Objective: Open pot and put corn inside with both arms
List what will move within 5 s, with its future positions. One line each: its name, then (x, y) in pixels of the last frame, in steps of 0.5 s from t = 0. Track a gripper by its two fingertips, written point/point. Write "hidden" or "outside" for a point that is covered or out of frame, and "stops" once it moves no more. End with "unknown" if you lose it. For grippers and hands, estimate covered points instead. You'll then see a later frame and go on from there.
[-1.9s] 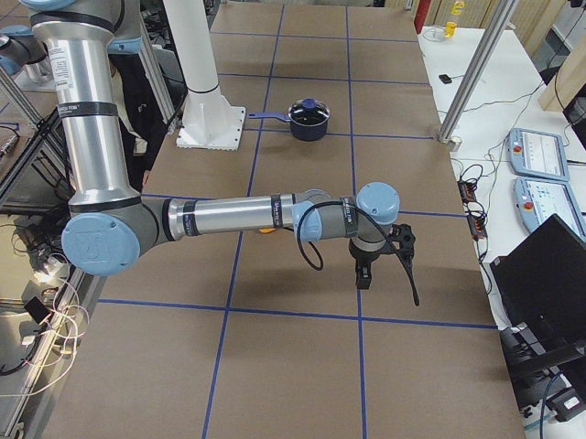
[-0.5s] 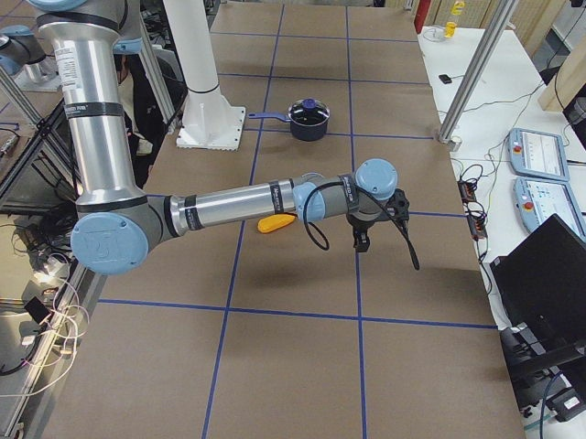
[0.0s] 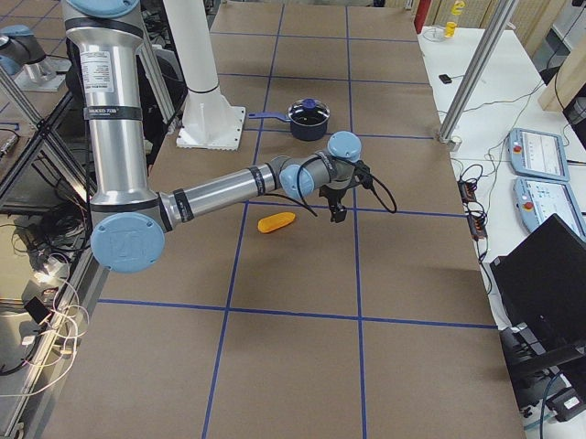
yellow corn cob: (276, 222) (276, 222) (276, 222) (276, 222) (276, 222) (277, 223) (278, 223) (282, 219) (295, 206) (306, 195) (308, 194)
robot's left gripper: outside outside outside/(325, 2) (328, 3)/(326, 7) (328, 3)/(326, 7) (328, 3)/(326, 7) (328, 4)/(327, 8) (329, 6)/(327, 10) (330, 25)/(330, 31) (316, 46)/(317, 55) (312, 67)/(312, 78)
robot's right gripper: (323, 197)/(333, 220) (303, 194)/(314, 215) (287, 200)/(298, 219) (276, 208)/(287, 226) (271, 214)/(281, 230) (272, 219)/(279, 231) (274, 221)/(280, 230) (277, 216)/(282, 225) (291, 203)/(296, 212) (303, 192)/(308, 201) (305, 190)/(310, 199)

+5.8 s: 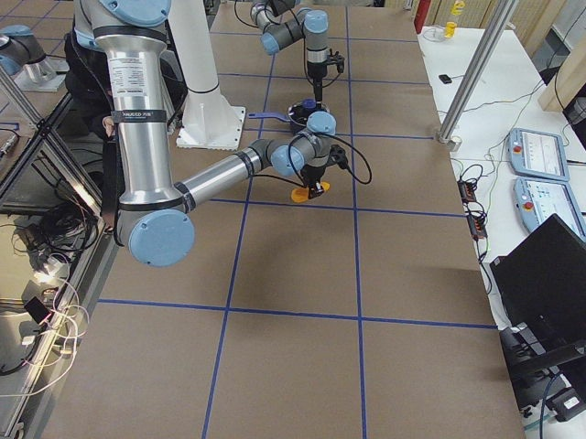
yellow corn cob: (310, 191) (310, 191) (310, 191) (310, 191) (310, 191) (310, 191) (311, 190) (311, 188) (312, 185) (314, 165) (312, 137)
glass lid with blue knob: (309, 111) (309, 111) (309, 111) (309, 111) (309, 111) (309, 111) (308, 106) (307, 100) (305, 93) (307, 78) (312, 64)
robot's left gripper: (317, 97)/(318, 108) (316, 95)/(317, 106) (315, 93)/(315, 104) (310, 96)/(310, 108) (309, 99)/(309, 110) (308, 101)/(308, 112) (308, 102)/(308, 112) (307, 101)/(307, 109) (305, 87)/(304, 95) (307, 66)/(304, 73) (314, 54)/(310, 61)
robot's right gripper: (306, 189)/(311, 197) (306, 189)/(311, 197) (306, 189)/(311, 197) (306, 188)/(311, 197) (306, 188)/(310, 197) (306, 188)/(311, 197) (306, 188)/(311, 197) (306, 188)/(311, 197) (307, 186)/(312, 194) (313, 158)/(317, 166) (310, 128)/(312, 135)

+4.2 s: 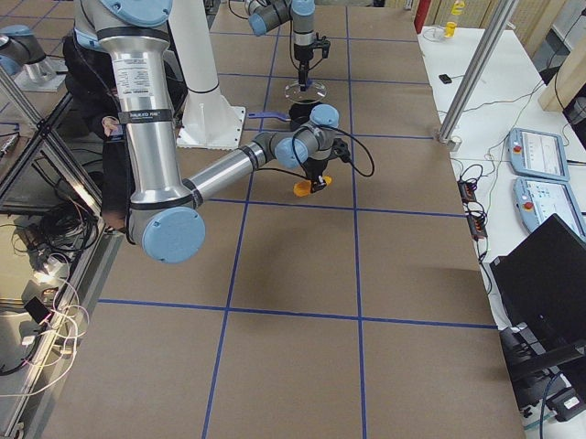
yellow corn cob: (312, 185) (315, 155) (310, 128) (307, 108) (309, 102) (312, 105) (310, 113) (307, 118) stops
glass lid with blue knob: (305, 91) (308, 71) (313, 61) (317, 54) stops
robot's left gripper: (305, 79)/(303, 87) (310, 61)/(306, 68) (316, 51)/(312, 58) stops
robot's right gripper: (310, 179)/(314, 188) (312, 147)/(315, 155) (308, 121)/(310, 128) (303, 105)/(305, 112) (307, 101)/(309, 107) (310, 106)/(312, 113) (314, 105)/(317, 113) (318, 102)/(324, 117) (336, 122)/(342, 141) (352, 159)/(359, 182) (348, 191)/(357, 215)

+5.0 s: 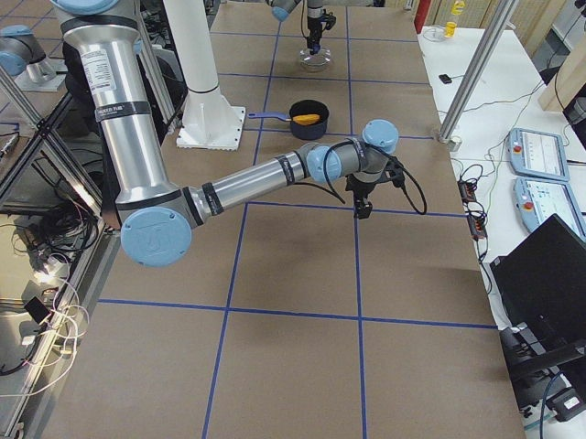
robot's left gripper: (315, 48)/(311, 54) (317, 50)/(312, 56) (318, 52)/(313, 58) (319, 50)/(312, 58) (319, 46)/(313, 52) (326, 20)/(322, 24) outside/(319, 1) outside outside outside outside
robot's right gripper: (349, 190)/(357, 215) (348, 197)/(357, 222) (349, 197)/(357, 222) (349, 197)/(357, 223) (349, 200)/(357, 226) (354, 206)/(362, 232) (362, 219)/(368, 247) (359, 243)/(361, 274) (357, 254)/(358, 285) (356, 261)/(358, 292) (354, 263)/(356, 293)

